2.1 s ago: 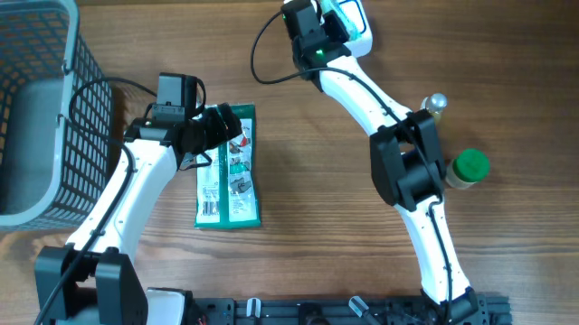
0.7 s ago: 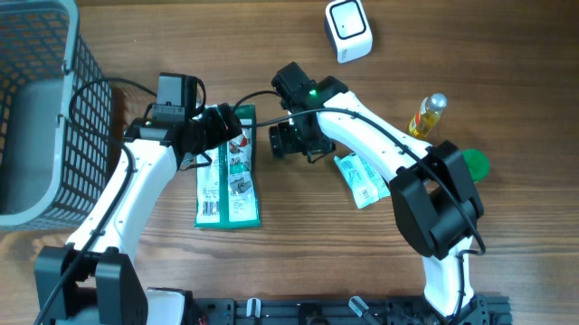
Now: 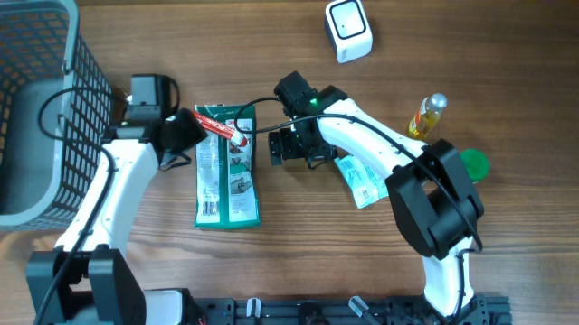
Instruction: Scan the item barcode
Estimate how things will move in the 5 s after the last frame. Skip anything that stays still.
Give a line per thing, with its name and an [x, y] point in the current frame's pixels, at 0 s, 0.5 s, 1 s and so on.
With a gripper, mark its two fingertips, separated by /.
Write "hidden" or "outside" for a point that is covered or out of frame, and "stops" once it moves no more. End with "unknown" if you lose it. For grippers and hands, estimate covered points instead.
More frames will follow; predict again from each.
red stick sachet: [218, 129] [218, 129] [235, 130] [253, 130] [265, 132] [256, 135] [245, 133] [249, 138] [256, 144] [262, 152] [264, 162]
robot's left gripper: [182, 143]/[202, 130] [156, 150]/[173, 134] [162, 163]/[181, 146] [161, 164]/[182, 145] [217, 137]/[230, 116] [233, 127]/[237, 117] [236, 121]/[236, 121] [240, 114]/[240, 114] [241, 114]/[240, 113] [190, 137]/[215, 111] [195, 133]/[230, 118]
robot's right gripper: [275, 160]/[314, 156] [265, 150]/[279, 147] [228, 132]/[242, 126] [240, 136]/[241, 136] [291, 139]/[291, 139] [278, 143]/[278, 143] [266, 144]/[267, 144] [264, 135]/[272, 134] [266, 151]/[266, 151] [291, 190]/[291, 190] [293, 195]/[293, 194]

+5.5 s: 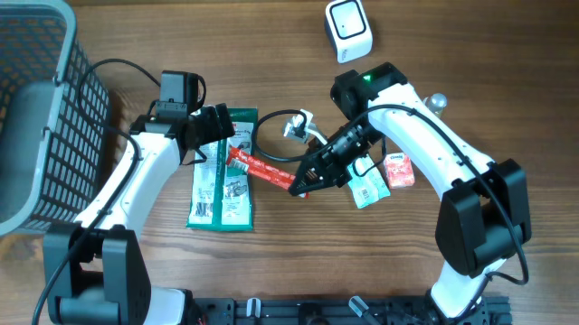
red stick sachet: [267, 172] [267, 169] hidden hidden hidden hidden hidden hidden [398, 101] [387, 129] [378, 152]
robot's right gripper: [291, 191]/[291, 191] [287, 173]/[287, 173] [329, 79]/[330, 78] [354, 40]/[355, 39] [370, 50]/[370, 49] [362, 50]/[363, 49] [370, 45]/[371, 45] [374, 48]/[374, 47] [385, 56]/[386, 56] [385, 159]/[387, 159] [326, 155]/[365, 146]

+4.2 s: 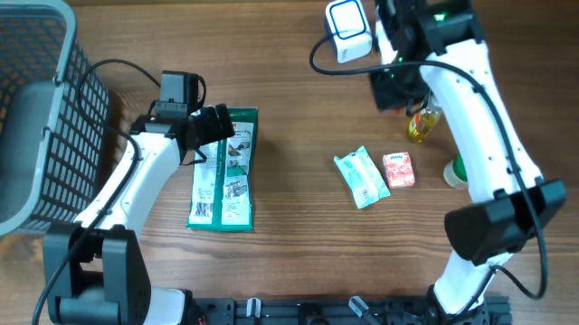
green 3M glove packet: [223, 169] [223, 169] [223, 169] [224, 169] [246, 171] [280, 166] [282, 166] [279, 167] [278, 171] [282, 163] [284, 162]
red stick sachet: [398, 101] [377, 153] [378, 152] [378, 152] [378, 152] [378, 152] [378, 152] [378, 152] [378, 152] hidden hidden
robot's left gripper: [187, 133]/[227, 122] [187, 133]/[227, 122] [181, 134]/[222, 122] [199, 141]/[211, 138] [226, 176]/[234, 174] [263, 173]/[271, 172] [260, 169]/[267, 169] [260, 169]/[265, 169] [189, 132]/[224, 124] [184, 135]/[225, 125] [184, 135]/[225, 125]
robot's right gripper: [392, 108]/[393, 108] [370, 166]/[394, 163] [289, 142]/[327, 138] [281, 160]/[313, 159] [284, 160]/[316, 160] [289, 177]/[315, 180] [287, 183]/[304, 185] [282, 184]/[285, 185] [280, 190]/[280, 190] [289, 184]/[289, 184] [290, 185]/[290, 185]

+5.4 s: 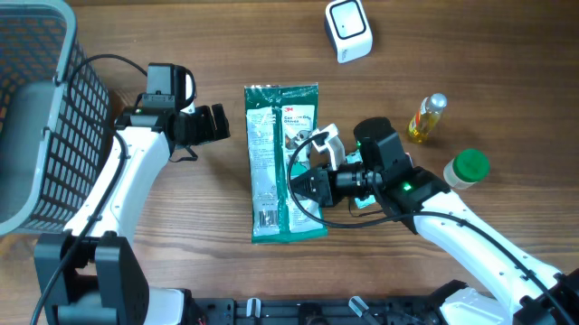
green 3M glove packet: [285, 163] [285, 163] [287, 159] [322, 86] [352, 30] [336, 1] [332, 8] [329, 28] [336, 90] [332, 140] [329, 166]
robot's right gripper: [290, 186]/[290, 185] [290, 186]/[290, 185] [290, 186]/[290, 185] [332, 108]/[333, 107] [339, 19]/[339, 18] outside [323, 24]/[323, 23] [328, 18]/[329, 18] [343, 146]/[344, 145] [318, 153]/[360, 153] [305, 118]/[347, 117]

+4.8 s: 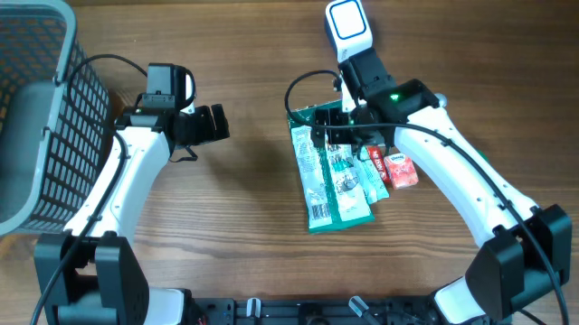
robot's left gripper: [184, 135]/[225, 125] [184, 135]/[225, 125] [184, 135]/[225, 125] [184, 135]/[225, 125] [184, 135]/[225, 125] [184, 135]/[225, 125] [184, 135]/[225, 125] [127, 120]/[184, 114] [136, 151]/[190, 150] [135, 157]/[193, 176] [175, 171]/[219, 176]
robot's right gripper: [312, 135]/[355, 135] [307, 114]/[349, 113] [479, 180]/[536, 173] [483, 197]/[570, 180] [399, 170]/[455, 153] [386, 179]/[435, 162] stops

